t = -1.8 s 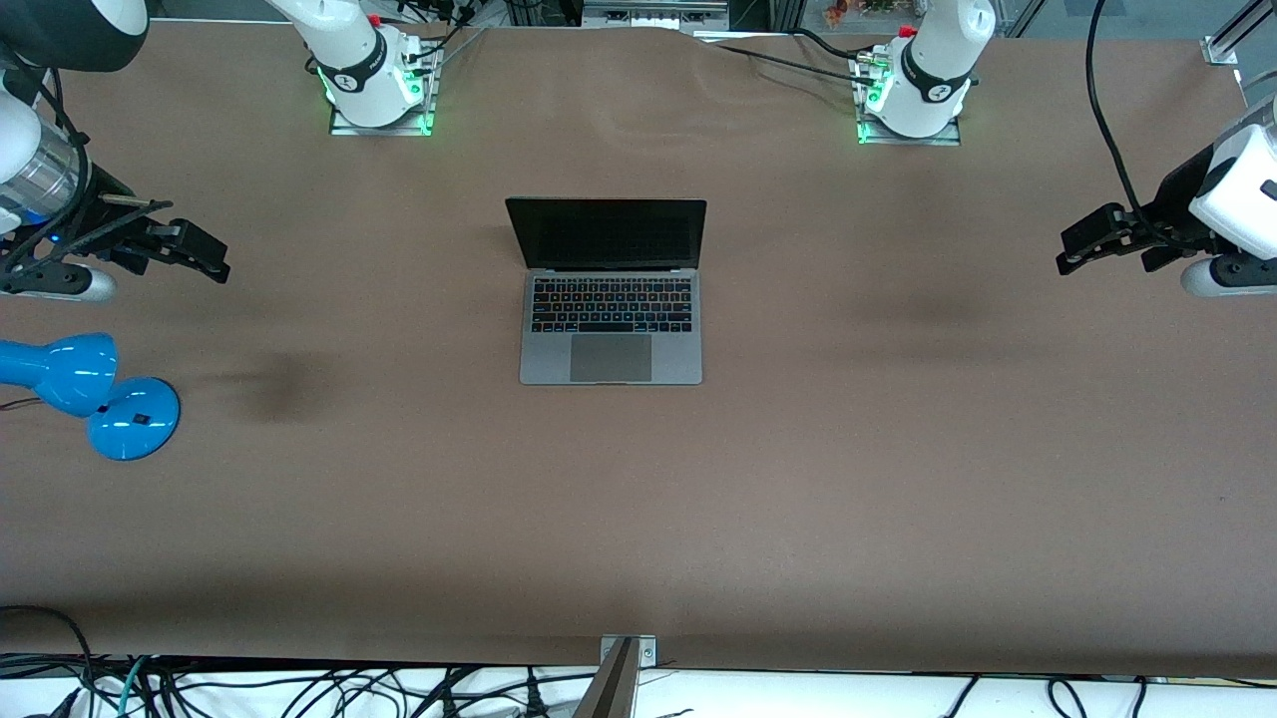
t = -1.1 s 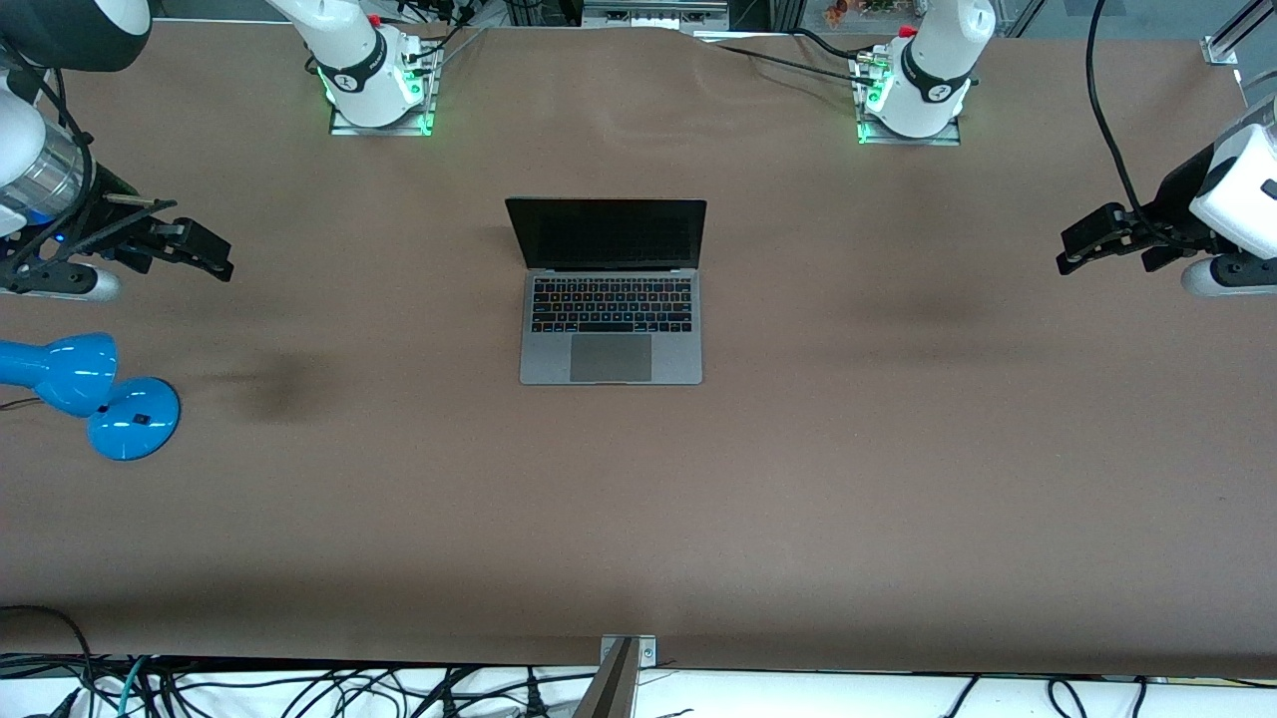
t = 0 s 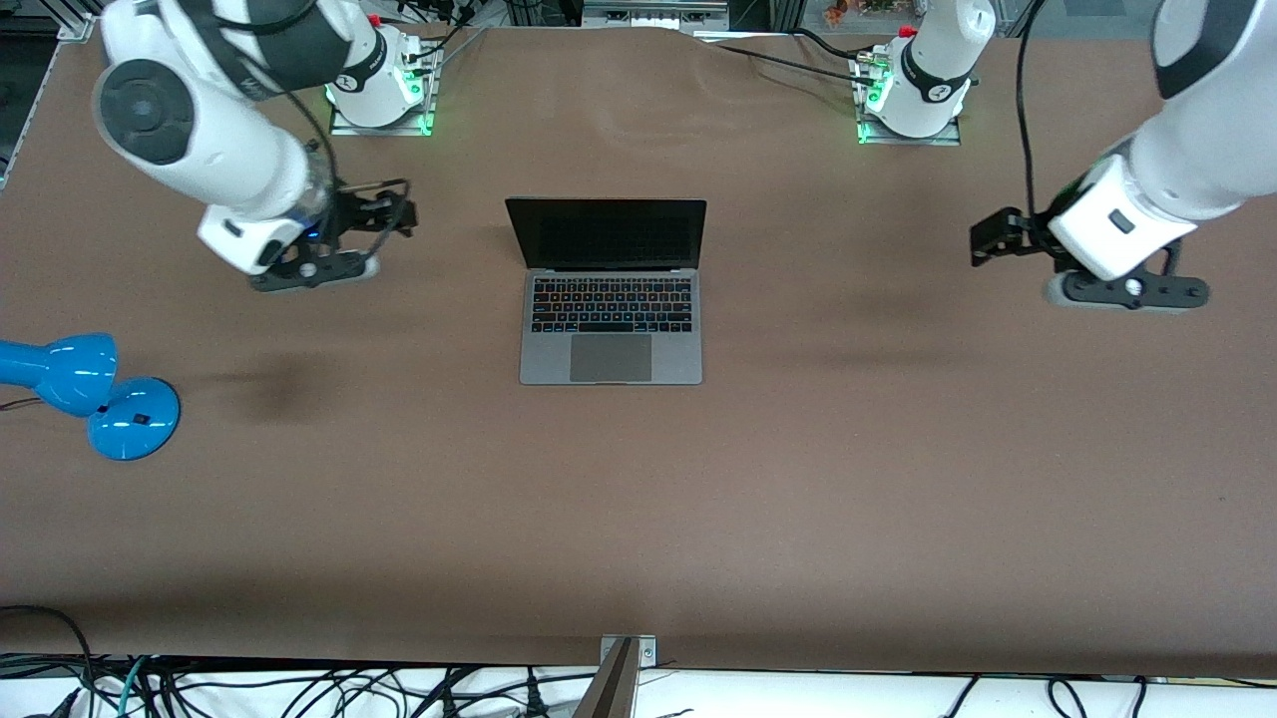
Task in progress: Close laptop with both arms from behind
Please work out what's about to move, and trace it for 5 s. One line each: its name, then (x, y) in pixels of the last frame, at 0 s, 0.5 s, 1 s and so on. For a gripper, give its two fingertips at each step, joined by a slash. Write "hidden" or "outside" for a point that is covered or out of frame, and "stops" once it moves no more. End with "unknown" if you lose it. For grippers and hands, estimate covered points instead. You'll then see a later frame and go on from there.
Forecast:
grey laptop: (609, 291) (609, 291) (609, 291) (609, 291) (609, 291) (609, 292) (609, 295) (609, 306) (611, 318) stops
robot's left gripper: (976, 260)/(1053, 264) (886, 236)/(960, 248) (790, 221)/(858, 223) (707, 196)/(768, 191) (687, 178)/(729, 171) (682, 184)/(683, 184) (676, 200)/(677, 200) (676, 220)/(677, 220) (685, 253)/(686, 253) (684, 274)/(684, 274) (683, 297)/(683, 297)
robot's right gripper: (339, 242)/(405, 231) (419, 216)/(481, 197) (485, 186)/(535, 172) (521, 168)/(528, 167) (522, 165)/(527, 164) (526, 169)/(527, 168) (531, 191)/(532, 191) (529, 215)/(530, 215) (517, 237)/(518, 237) (519, 265)/(520, 265) (518, 289)/(519, 288)

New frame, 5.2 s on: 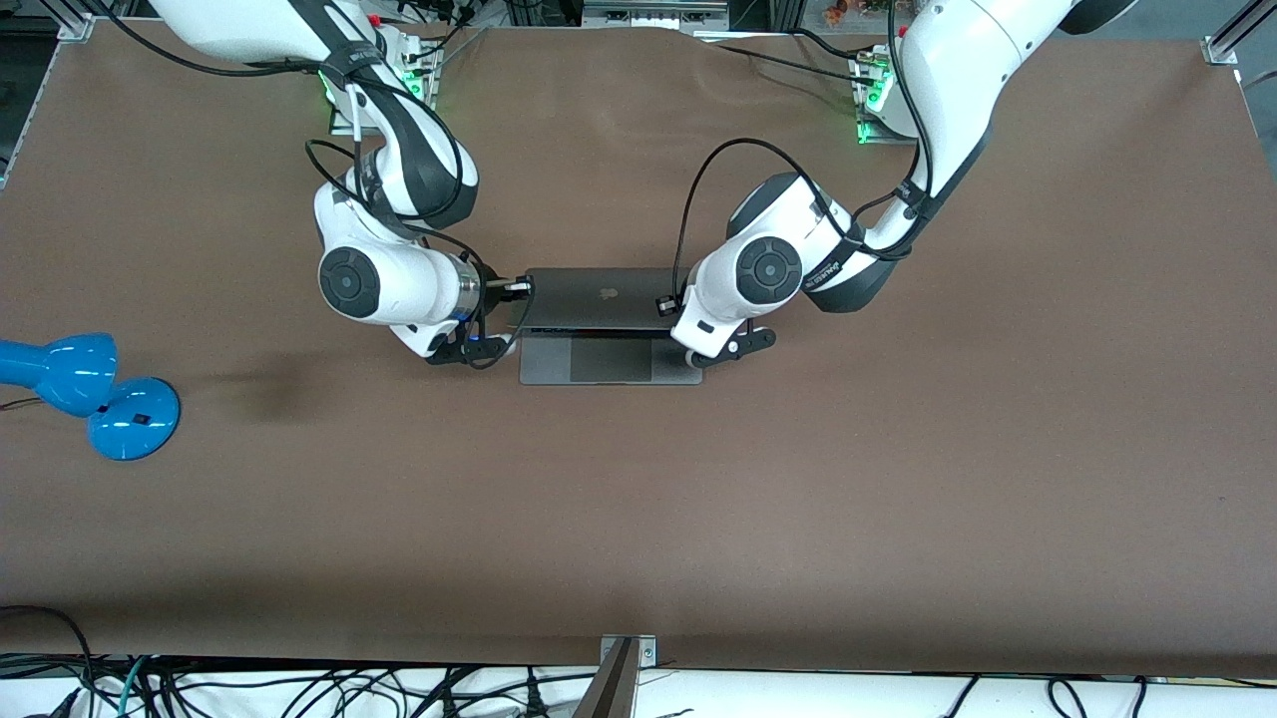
robot's left gripper: (683, 303)/(684, 303) (684, 317)/(684, 317) (684, 328)/(684, 328) (682, 335)/(682, 335) (681, 336)/(681, 336) (677, 340)/(685, 337) (661, 355)/(702, 340) (677, 353)/(728, 334) (730, 330)/(790, 315) (835, 307)/(904, 296) (949, 254)/(1026, 245)
robot's right gripper: (521, 295)/(522, 295) (527, 320)/(528, 320) (523, 341)/(524, 341) (526, 354)/(527, 354) (530, 361)/(531, 361) (529, 367)/(536, 365) (483, 357)/(528, 345) (386, 314)/(448, 308) (299, 266)/(370, 266) (197, 239)/(269, 251) (143, 233)/(212, 253)

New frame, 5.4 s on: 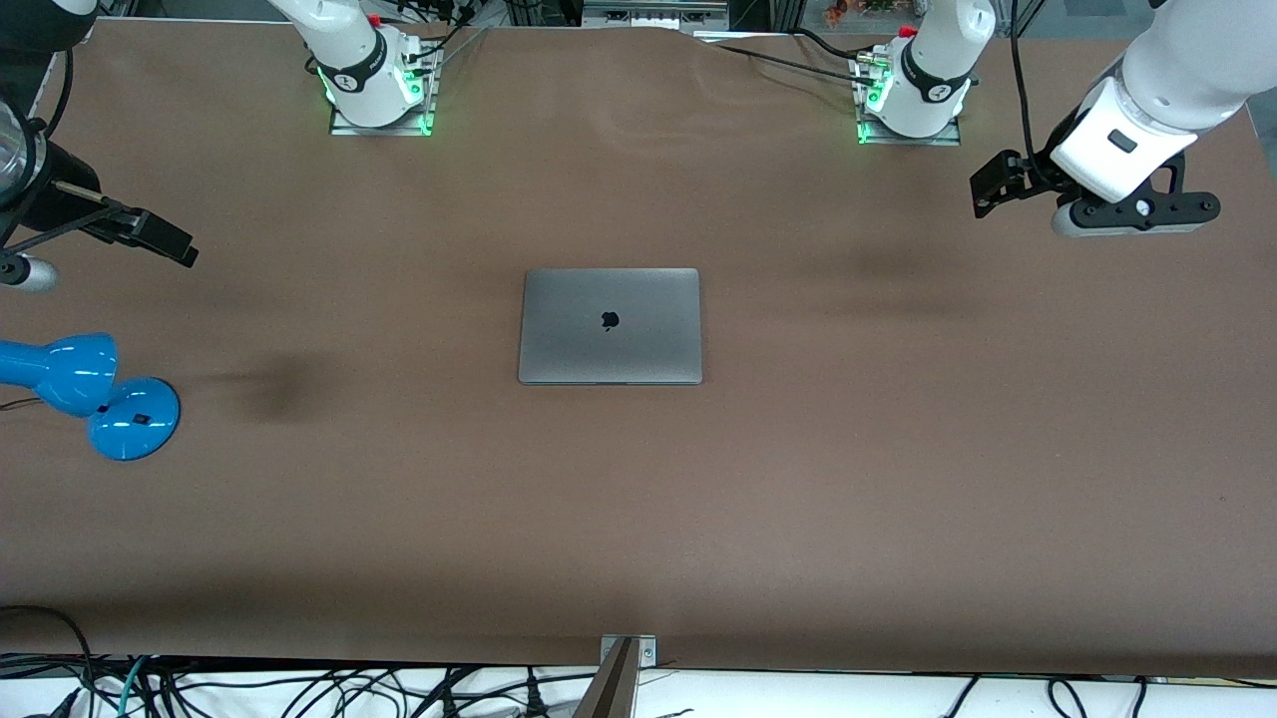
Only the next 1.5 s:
robot's left gripper: (977, 212)/(1055, 208) (1006, 188)/(1083, 193) (973, 204)/(1052, 210) (976, 229)/(1057, 232)

